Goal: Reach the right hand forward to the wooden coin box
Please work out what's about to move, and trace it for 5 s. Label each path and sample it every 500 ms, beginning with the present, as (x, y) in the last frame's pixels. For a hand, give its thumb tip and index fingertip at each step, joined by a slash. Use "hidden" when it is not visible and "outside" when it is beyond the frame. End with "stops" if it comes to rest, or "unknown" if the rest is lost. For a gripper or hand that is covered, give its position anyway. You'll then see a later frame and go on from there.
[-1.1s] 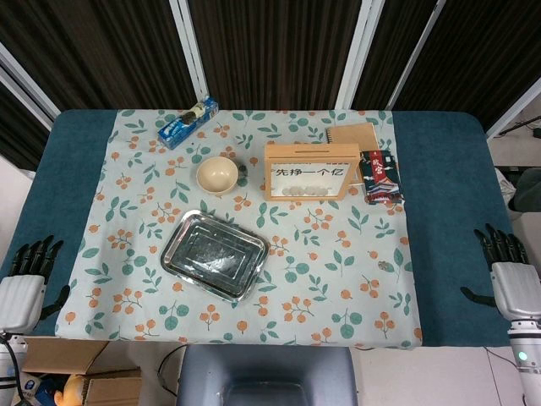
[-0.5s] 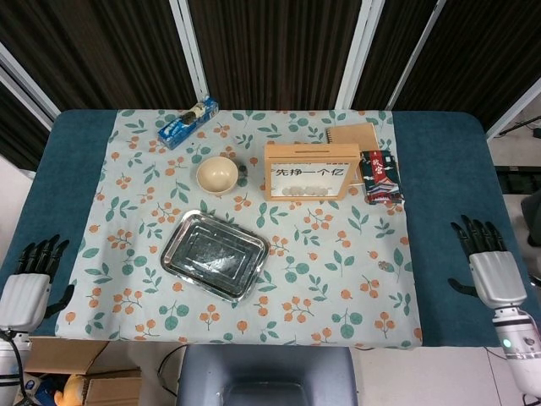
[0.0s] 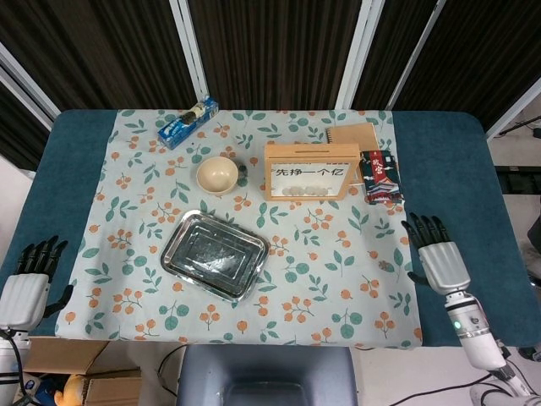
right robot hand: (409, 274)/(402, 222) (392, 277)/(385, 239) (389, 280)/(385, 251) (386, 275)/(384, 256) (386, 273)/(384, 260) (386, 271)/(383, 260) (385, 270)/(382, 260) stops

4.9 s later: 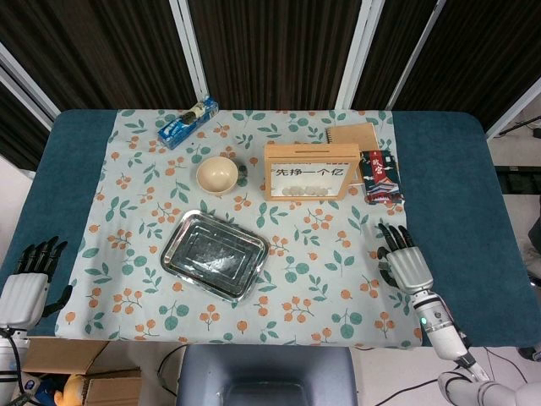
small silver coin: (383, 265) (383, 263) (385, 262) (388, 245) (384, 191) (360, 142) (334, 139) (326, 143) (322, 145) (320, 149) (320, 151)
left robot hand: (70, 286)/(67, 242) (71, 287)/(68, 242) (71, 287)/(67, 243) (70, 286)/(66, 242) (69, 285)/(65, 241) (67, 285)/(62, 240) (64, 285)/(59, 240) (59, 285)/(53, 240) (56, 285)/(49, 240) stops
right robot hand: (381, 270)/(380, 258) (383, 266)/(382, 259) (385, 263)/(385, 259) (388, 247)/(388, 243) (383, 193)/(384, 188) (359, 144)/(360, 139) (333, 141)/(334, 136) (325, 145)/(326, 141) (321, 147)/(322, 143) (319, 150)/(320, 146) (327, 155)/(327, 132)

